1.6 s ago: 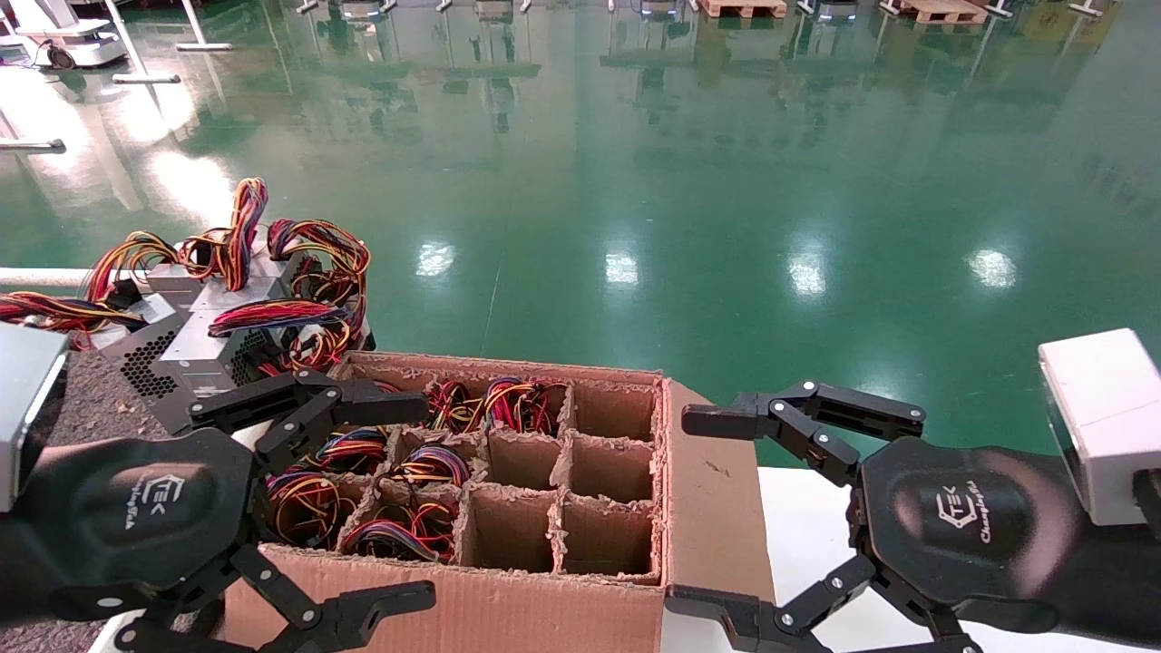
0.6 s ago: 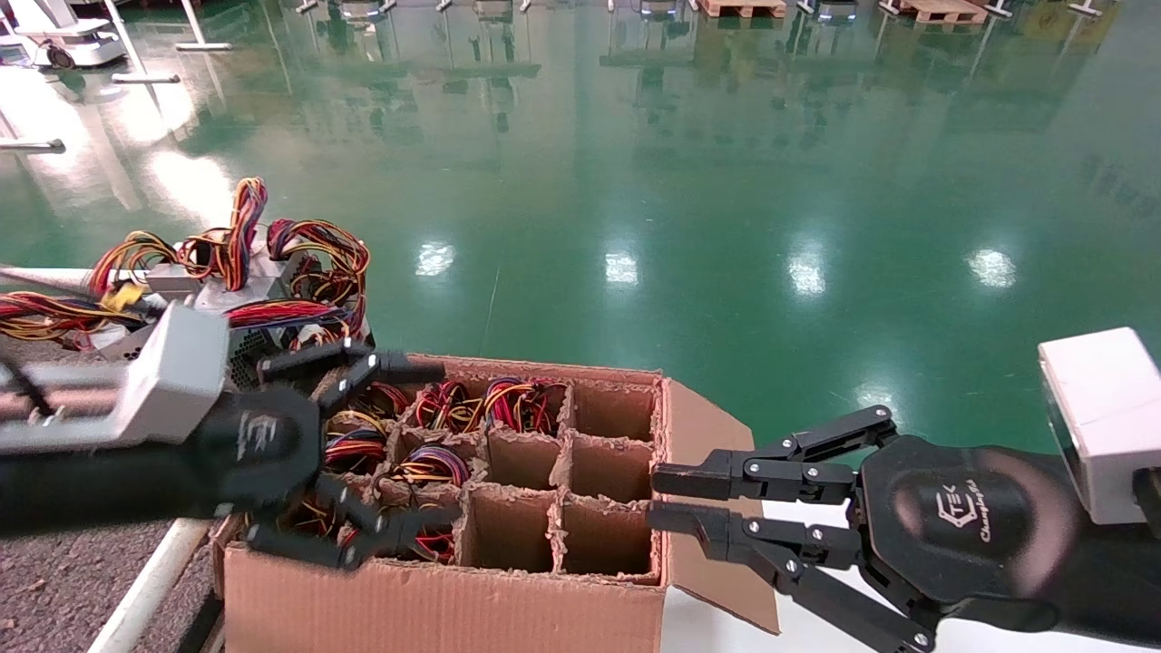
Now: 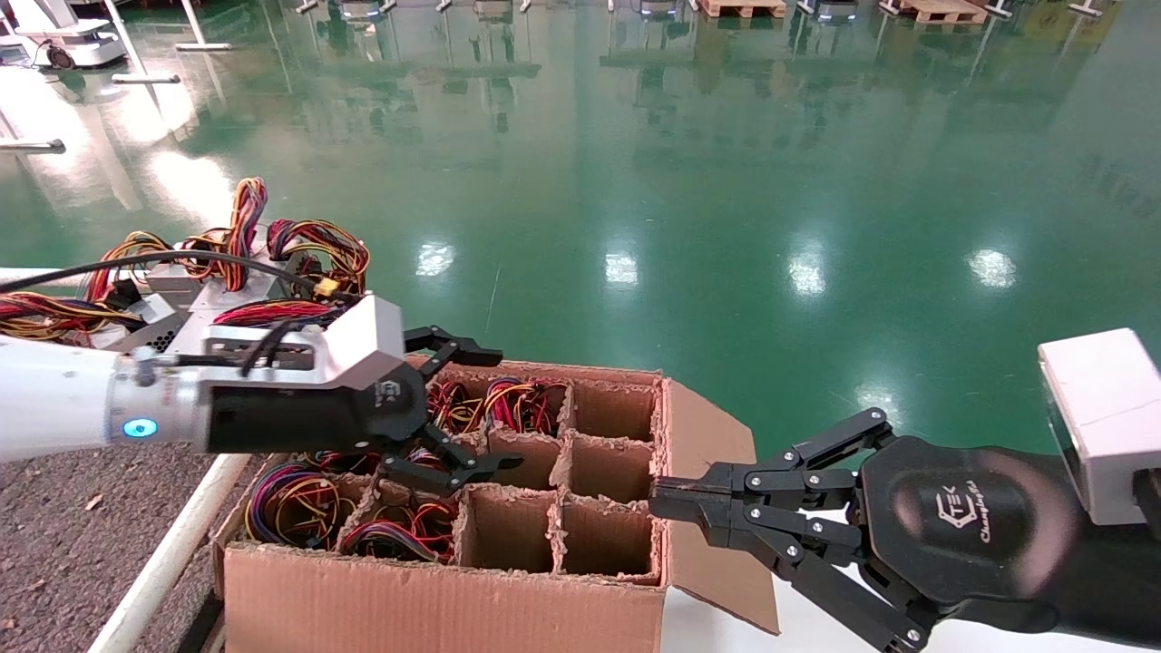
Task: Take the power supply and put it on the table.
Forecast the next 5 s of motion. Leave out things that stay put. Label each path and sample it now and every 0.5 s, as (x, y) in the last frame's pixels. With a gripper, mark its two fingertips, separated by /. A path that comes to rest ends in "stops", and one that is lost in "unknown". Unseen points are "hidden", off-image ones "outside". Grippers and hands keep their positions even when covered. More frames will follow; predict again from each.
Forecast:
grey power supply with coloured cables: (522, 444) (522, 444) (522, 444) (522, 444) (522, 444) (523, 444) (525, 433) (529, 394) (518, 307) (414, 155) (187, 120)
robot's left gripper: (531, 423)/(515, 346) (535, 385)/(511, 322) (546, 396)/(520, 337) (545, 398)/(523, 349) (539, 395)/(528, 369) (539, 383)/(535, 376) (540, 328)/(539, 325) (543, 226)/(541, 223) (520, 57)/(518, 54) outside outside
robot's right gripper: (708, 481)/(709, 473) (709, 493)/(710, 463) (716, 524)/(720, 437) (731, 553)/(735, 418) (738, 562)/(740, 413) stops

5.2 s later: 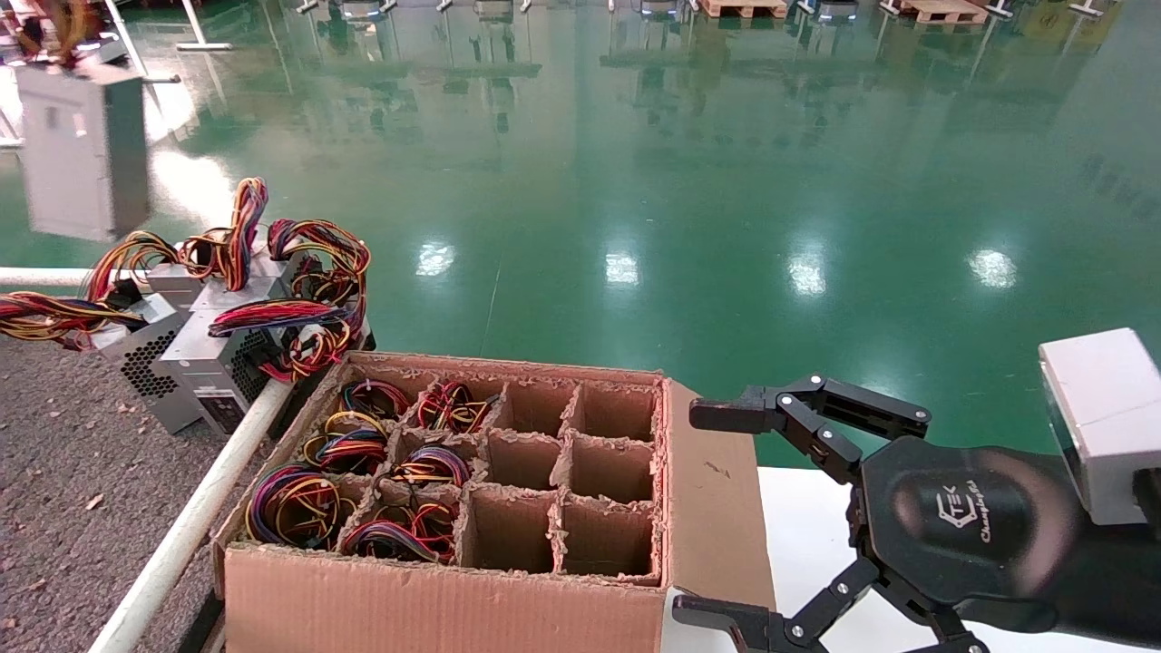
grey power supply with coloured cables: (82, 131) (11, 127) (34, 112) hidden hidden hidden hidden hidden hidden (61, 344) (63, 351)

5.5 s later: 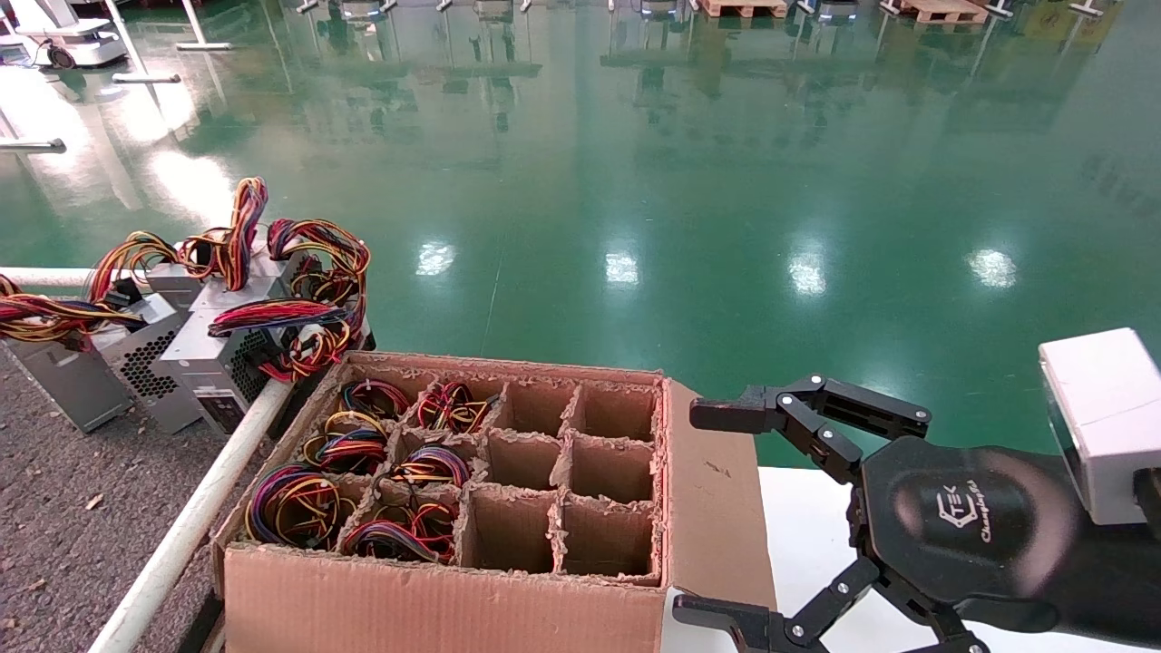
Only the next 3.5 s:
robot's left gripper: outside outside (1, 199)/outside (50, 138)/outside outside outside (240, 11)/outside (361, 189)/(306, 111)

